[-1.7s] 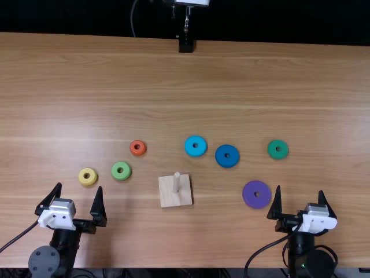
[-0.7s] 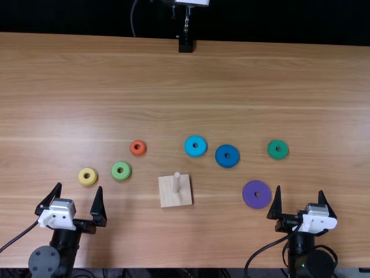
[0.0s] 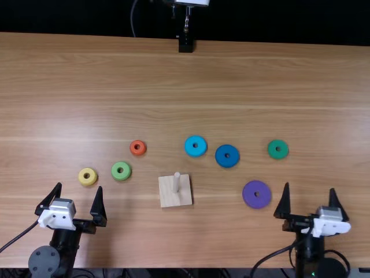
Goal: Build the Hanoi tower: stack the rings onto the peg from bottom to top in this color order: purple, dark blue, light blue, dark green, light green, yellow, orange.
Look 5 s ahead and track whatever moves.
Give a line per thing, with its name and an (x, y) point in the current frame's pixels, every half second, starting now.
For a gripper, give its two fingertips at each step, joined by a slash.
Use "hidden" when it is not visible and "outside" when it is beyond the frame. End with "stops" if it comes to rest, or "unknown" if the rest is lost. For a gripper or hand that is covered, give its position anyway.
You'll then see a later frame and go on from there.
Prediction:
purple ring: (257, 194) (257, 194) (257, 194) (257, 194) (257, 194) (257, 194) (257, 194) (259, 191) (257, 186) (229, 171) (202, 158)
robot's right gripper: (287, 182)/(330, 187) (283, 149)/(327, 149) (240, 166)/(277, 156) (236, 167)/(271, 161) (242, 173)/(276, 170) (241, 188)/(274, 184) (240, 193)/(272, 190) (242, 193)/(269, 190) (241, 187)/(269, 182) (214, 171)/(243, 158) (183, 168)/(212, 149)

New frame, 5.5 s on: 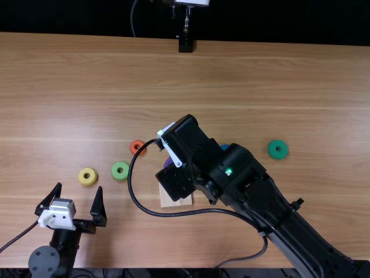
purple ring: (179, 169) (176, 170) (175, 172) (175, 185) (175, 189) stops
dark blue ring: (227, 156) hidden hidden (227, 156) (227, 156) (227, 156) (227, 156) (227, 156) (226, 156) (227, 147) (227, 140)
robot's right gripper: (163, 180)/(190, 157) (160, 181)/(186, 159) (159, 181)/(185, 160) (157, 182)/(185, 159) (168, 160)/(200, 140) (202, 132)/(236, 123) (207, 148)/(239, 140) (207, 154)/(237, 146) (209, 157)/(235, 151) (215, 163)/(238, 158) (202, 144)/(228, 135)

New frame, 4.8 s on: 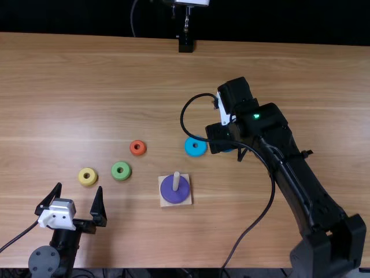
dark blue ring: (227, 140) hidden hidden hidden hidden hidden hidden (175, 187) stops
robot's right gripper: (209, 141)/(234, 134) (193, 149)/(218, 137) (170, 166)/(195, 149) (164, 172)/(188, 153) (163, 173)/(187, 154) (163, 179)/(186, 160) (162, 183)/(185, 164) (159, 184)/(185, 162) (154, 160)/(185, 139) (175, 134)/(207, 124) (178, 143)/(210, 139)

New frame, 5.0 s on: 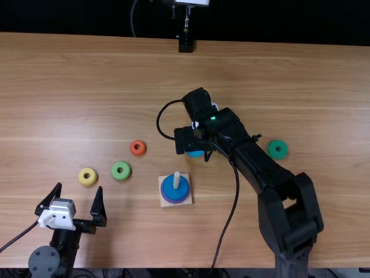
light blue ring: (195, 146) (195, 146) (195, 136) (193, 126) (186, 144) (178, 161) (176, 170) (181, 165) (179, 167) (176, 171) (176, 180)
robot's right gripper: (178, 143)/(210, 139) (181, 148)/(209, 145) (185, 148)/(206, 145) (176, 134)/(200, 128) (168, 170)/(193, 157) (162, 185)/(186, 170) (162, 185)/(185, 170) (170, 176)/(194, 163) (168, 178)/(192, 164) (164, 182)/(188, 167) (163, 182)/(187, 168)

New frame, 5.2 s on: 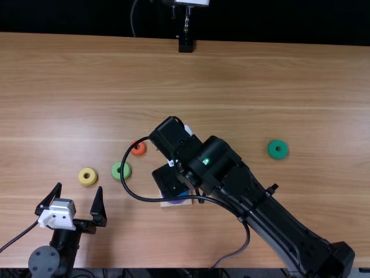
dark green ring: (278, 149) (278, 149) (278, 149) (278, 149) (278, 149) (278, 149) (278, 149) (278, 149) hidden (194, 158) (177, 167)
robot's right gripper: (161, 183)/(188, 167) (180, 150)/(214, 139) (236, 124)/(272, 123) (267, 125)/(300, 131) (262, 141)/(293, 146) (261, 143)/(292, 149) (266, 145)/(286, 148) (262, 141)/(283, 141) (222, 153)/(244, 144) (175, 168)/(195, 151) (163, 180)/(183, 161)

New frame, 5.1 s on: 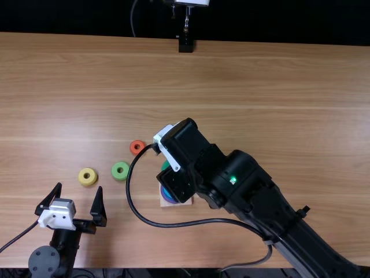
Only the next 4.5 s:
dark green ring: (173, 170) (179, 168) (179, 168) (177, 170) (175, 172) (175, 178) (176, 180) stops
robot's right gripper: (163, 179)/(182, 161) (169, 177)/(188, 160) (169, 176)/(189, 160) (166, 180)/(185, 163) (165, 181)/(184, 164) (163, 184)/(184, 165) (156, 126)/(187, 107) (272, 82)/(322, 76) (297, 154)/(346, 155) (293, 181)/(340, 186)

